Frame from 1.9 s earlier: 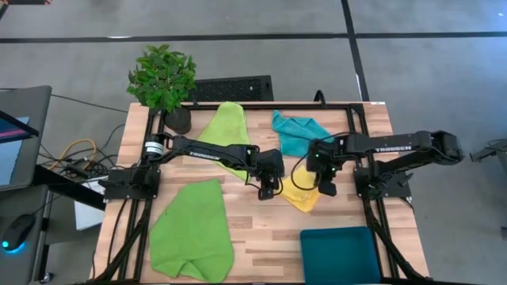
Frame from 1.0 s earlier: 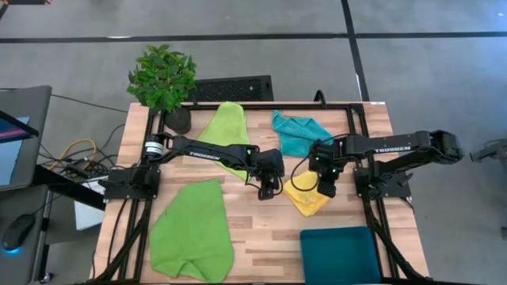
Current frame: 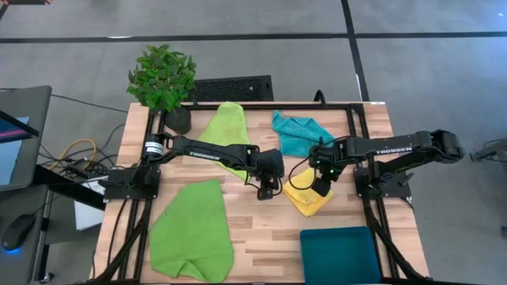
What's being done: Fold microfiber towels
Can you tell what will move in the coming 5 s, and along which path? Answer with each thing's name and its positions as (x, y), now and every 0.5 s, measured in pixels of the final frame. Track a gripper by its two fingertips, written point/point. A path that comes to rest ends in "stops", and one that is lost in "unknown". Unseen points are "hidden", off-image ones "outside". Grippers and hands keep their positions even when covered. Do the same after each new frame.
robot's left gripper: (277, 179)/(277, 187) (280, 178)/(280, 186) (284, 174)/(286, 181) (287, 179)/(289, 185) (287, 180)/(289, 186) (286, 182)/(288, 188) (286, 183)/(289, 189) (288, 189)/(289, 190) (287, 182)/(287, 182) (294, 184)/(294, 184) (297, 183)/(297, 183)
robot's right gripper: (317, 189)/(322, 182) (315, 179)/(319, 171) (315, 179)/(319, 171) (316, 180)/(319, 171) (322, 195)/(322, 185) (322, 197)/(322, 186) (322, 197)/(321, 186) (321, 195)/(321, 185) (314, 186)/(314, 175) (309, 181)/(308, 171) (310, 186)/(308, 176)

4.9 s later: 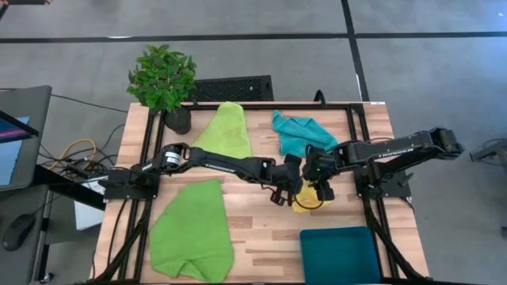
yellow towel: (311, 191) (310, 191) (309, 192) (314, 211) (321, 221) (325, 230) (326, 237) (326, 245) (328, 249) (337, 237) (335, 218)
robot's left gripper: (298, 182)/(298, 182) (297, 181)/(297, 181) (297, 185)/(297, 185) (298, 205)/(298, 205) (305, 223)/(305, 223) (310, 237)/(310, 237) (312, 250)/(312, 250) (309, 263)/(309, 263) (316, 259)/(316, 259) (324, 233)/(324, 233) (321, 206)/(321, 206)
robot's right gripper: (309, 186)/(307, 175) (317, 187)/(316, 177) (319, 186)/(319, 185) (325, 203)/(325, 202) (336, 220)/(336, 220) (346, 237)/(346, 237) (350, 250)/(350, 249) (348, 267)/(348, 266) (353, 264)/(353, 263) (357, 234)/(357, 233) (350, 203)/(350, 203)

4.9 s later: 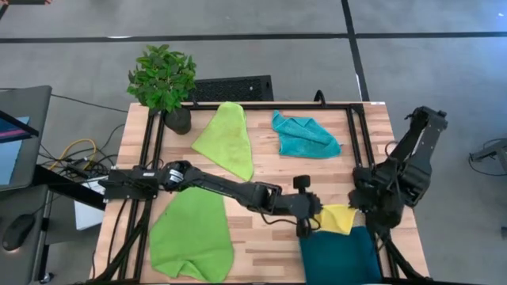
yellow towel: (335, 218) (333, 220) (331, 222) (330, 219) (328, 215) (328, 220) (329, 225) (327, 231) (326, 234) (326, 241) (328, 249)
robot's left gripper: (321, 209)/(321, 209) (320, 205)/(320, 205) (313, 219)/(313, 219) (315, 208)/(315, 208) (310, 216)/(310, 216) (311, 225)/(311, 225) (312, 236)/(312, 236) (310, 248)/(310, 248) (310, 256)/(310, 256) (310, 263)/(310, 263) (310, 269)/(310, 269)
robot's right gripper: (351, 207)/(351, 206) (349, 199)/(349, 199) (347, 216)/(346, 215) (347, 198)/(346, 197) (342, 208)/(342, 208) (345, 217)/(345, 217) (351, 231)/(351, 231) (347, 246)/(347, 245) (348, 252)/(348, 251) (348, 263)/(348, 263) (349, 268)/(349, 267)

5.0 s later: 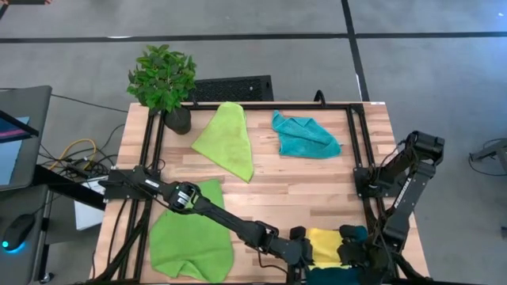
yellow towel: (328, 249) (333, 255) (337, 257) stops
robot's left gripper: (310, 269)/(310, 269) (309, 268)/(309, 270) (311, 262)/(310, 271) (310, 253)/(309, 262) (280, 207)/(282, 215) (248, 177)/(251, 184) (250, 175)/(253, 181) (246, 176)/(249, 182) (246, 176)/(249, 181) (248, 181)/(248, 181) (248, 182)/(248, 182)
robot's right gripper: (349, 268)/(349, 267) (358, 272)/(355, 267) (359, 273)/(353, 260) (357, 269)/(350, 255) (334, 234)/(331, 220) (314, 206)/(314, 193) (310, 197)/(312, 184) (308, 191)/(310, 179) (307, 189)/(310, 177) (308, 189)/(310, 177) (294, 195)/(292, 182)

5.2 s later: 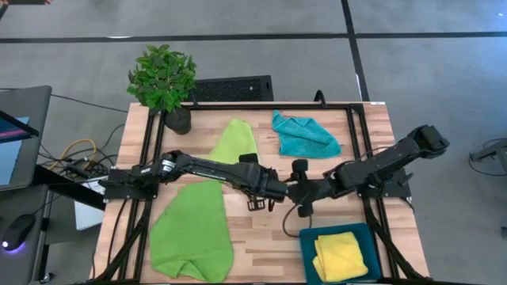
light lime-green towel: (233, 154) (237, 158) (238, 158) (240, 158) (241, 158) (245, 159) (249, 161) (253, 161) (255, 159) stops
robot's left gripper: (253, 180)/(253, 180) (253, 171)/(253, 171) (256, 170)/(256, 170) (255, 162)/(255, 162) (256, 158)/(256, 158) (257, 157)/(257, 157) (256, 150)/(256, 150) (253, 137)/(253, 137) stops
robot's right gripper: (285, 193)/(283, 181) (266, 179)/(268, 166) (257, 171)/(260, 159) (259, 169)/(263, 158) (254, 165)/(260, 154) (259, 154)/(267, 145) (262, 152)/(270, 143) (263, 153)/(271, 144) (267, 157)/(274, 148) (274, 160)/(280, 151) (278, 161)/(285, 152)

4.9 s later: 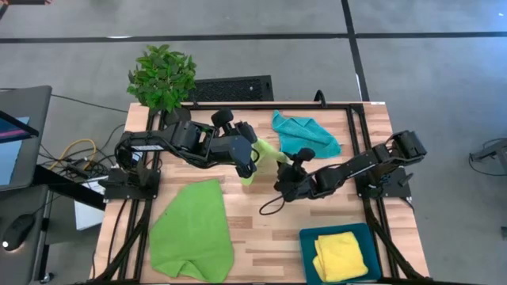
light lime-green towel: (259, 160) (258, 160) (252, 161) (253, 161) (257, 164) (261, 165) (264, 165) (266, 167) (268, 171) (272, 174) (273, 177)
robot's left gripper: (252, 137)/(252, 137) (252, 137)/(252, 137) (252, 138)/(252, 138) (252, 138)/(252, 138) (264, 141)/(264, 141) (265, 141)/(265, 141) (264, 141)/(264, 141) (262, 142)/(262, 142) (260, 142)/(260, 142) stops
robot's right gripper: (278, 160)/(284, 151) (281, 166)/(285, 156) (281, 167)/(285, 157) (270, 180)/(273, 170) (264, 177)/(267, 168) (264, 176)/(269, 168) (270, 174)/(276, 167) (276, 182)/(278, 180) (281, 190)/(282, 189) (280, 192)/(285, 187) (279, 201)/(288, 191)

